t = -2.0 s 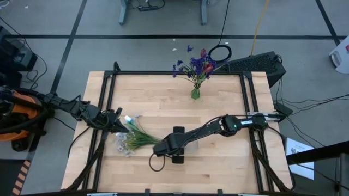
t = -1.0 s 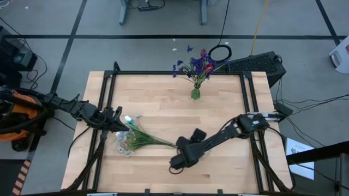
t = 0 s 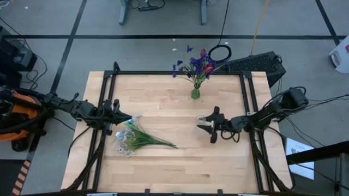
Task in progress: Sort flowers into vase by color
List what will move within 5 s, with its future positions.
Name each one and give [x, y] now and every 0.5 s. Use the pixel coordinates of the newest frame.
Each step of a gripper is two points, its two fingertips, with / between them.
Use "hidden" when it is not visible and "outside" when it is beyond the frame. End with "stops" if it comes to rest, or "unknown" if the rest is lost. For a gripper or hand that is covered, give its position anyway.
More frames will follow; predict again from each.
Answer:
clear glass vase: [201, 124] [193, 128] [189, 130] stops
robot's left gripper: [132, 118]/[132, 118] [132, 118]/[132, 118] [132, 118]/[132, 118] [132, 117]/[132, 117] [132, 117]/[132, 117] [132, 117]/[132, 117] [132, 117]/[132, 117] [132, 117]/[132, 117] [133, 117]/[133, 117] [133, 118]/[133, 118] [140, 122]/[140, 122]
robot's right gripper: [197, 124]/[198, 119] [189, 128]/[190, 122] [185, 130]/[186, 124] [185, 130]/[187, 122] [185, 131]/[187, 123] [185, 131]/[187, 123] [185, 133]/[187, 121] [189, 130]/[191, 116] [201, 120]/[200, 108] [203, 109]/[204, 100] [206, 97]/[218, 91]

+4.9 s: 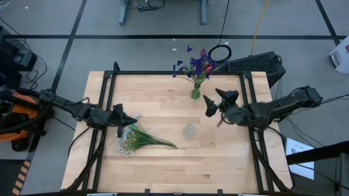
white tulip: [145, 132] [145, 132] [145, 132] [147, 129] [150, 126] [158, 125] [173, 128] [178, 130] stops
white blossom sprig: [142, 143] [142, 143] [142, 143] [142, 138] [142, 133] [150, 128] [161, 126] [166, 125] stops
pale blue blossom sprig: [141, 137] [141, 137] [141, 137] [143, 134] [145, 130] [153, 127] [165, 125] [170, 125] stops
white tulip: [147, 141] [147, 141] [147, 141] [147, 139] [146, 136] [152, 133] [161, 131] [164, 131] stops
robot's left gripper: [137, 121]/[137, 121] [150, 115]/[150, 115] [154, 132]/[154, 132] [137, 156]/[137, 156] [122, 147]/[122, 147] [144, 116]/[144, 116] [151, 106]/[151, 106] [162, 122]/[162, 122] [173, 130]/[173, 130] [175, 130]/[178, 133] [175, 134]/[178, 137]
robot's right gripper: [204, 95]/[215, 89] [225, 108]/[237, 102] [226, 100]/[238, 92] [223, 99]/[235, 90] [219, 98]/[232, 91] [214, 99]/[226, 94] [219, 104]/[231, 99] [225, 100]/[238, 94] [226, 101]/[238, 93] [233, 101]/[245, 93] [227, 102]/[238, 93]

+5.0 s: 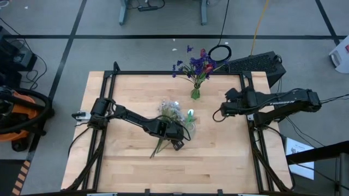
white tulip: [178, 130] [178, 130] [178, 130] [179, 130] [179, 130] [175, 126] [174, 120] [173, 113] [174, 112] [176, 109] [182, 108]
robot's left gripper: [175, 134]/[178, 137] [175, 133]/[178, 137] [176, 134]/[177, 136] [177, 135]/[177, 135] [177, 135]/[177, 135] [172, 130]/[172, 130] [173, 122]/[173, 122] [168, 115]/[168, 115] [170, 116]/[170, 116] [173, 113]/[173, 113] [174, 113]/[174, 113]
robot's right gripper: [227, 102]/[238, 93] [218, 128]/[221, 117] [218, 131]/[220, 118] [214, 127]/[216, 114] [214, 126]/[216, 115] [214, 126]/[214, 123] [212, 127]/[212, 127] [215, 125]/[215, 125] [215, 118]/[215, 118] [218, 116]/[218, 116] [218, 116]/[218, 116]

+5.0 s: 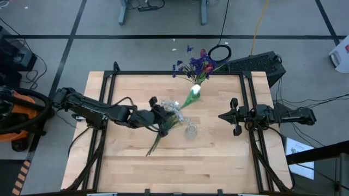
white tulip: [182, 108] [179, 103] [188, 106] [200, 110] [205, 114] [208, 118] [208, 125] stops
robot's left gripper: [174, 113]/[174, 113] [175, 113]/[175, 113] [189, 120]/[189, 120] [199, 122]/[199, 122] [201, 124]/[200, 125] [200, 125]/[200, 126] [200, 124]/[200, 126] [196, 111]/[196, 117] [156, 92]/[160, 96] [149, 115]/[153, 118] [156, 125]/[160, 129]

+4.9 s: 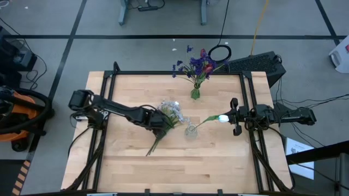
white blossom sprig: [165, 124] [166, 124] [168, 124] [158, 105] [150, 79] [161, 80] [186, 98] [196, 107] [200, 113] stops
pale blue blossom sprig: [168, 124] [170, 125] [171, 126] [166, 120] [169, 107] [170, 104] stops
white tulip: [162, 130] [163, 130] [164, 130] [162, 125] [162, 111] [162, 108] stops
robot's left gripper: [155, 124]/[158, 128] [157, 123]/[160, 127] [161, 127]/[161, 127] [154, 111]/[154, 111] [151, 89]/[152, 90] [155, 87]/[156, 87] [187, 109]/[187, 110] [196, 115]/[196, 115] [199, 119]/[199, 120] [197, 122]/[197, 125] [191, 115]/[192, 121]

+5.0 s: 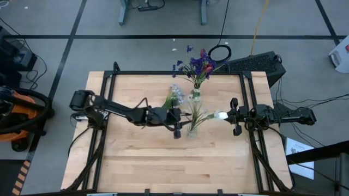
pale blue blossom sprig: [170, 104] [170, 104] [170, 104] [169, 104] [168, 104] [165, 98] [162, 89] [154, 77] [174, 93] [191, 104] [197, 107]
robot's left gripper: [191, 115]/[192, 121] [177, 116]/[177, 122] [162, 104]/[163, 108] [164, 103]/[166, 105] [164, 107]/[165, 109] [169, 102]/[169, 102] [160, 95]/[160, 95] [145, 82]/[145, 82] [172, 103]/[172, 103] [190, 115]/[190, 115] [192, 111]/[192, 112]

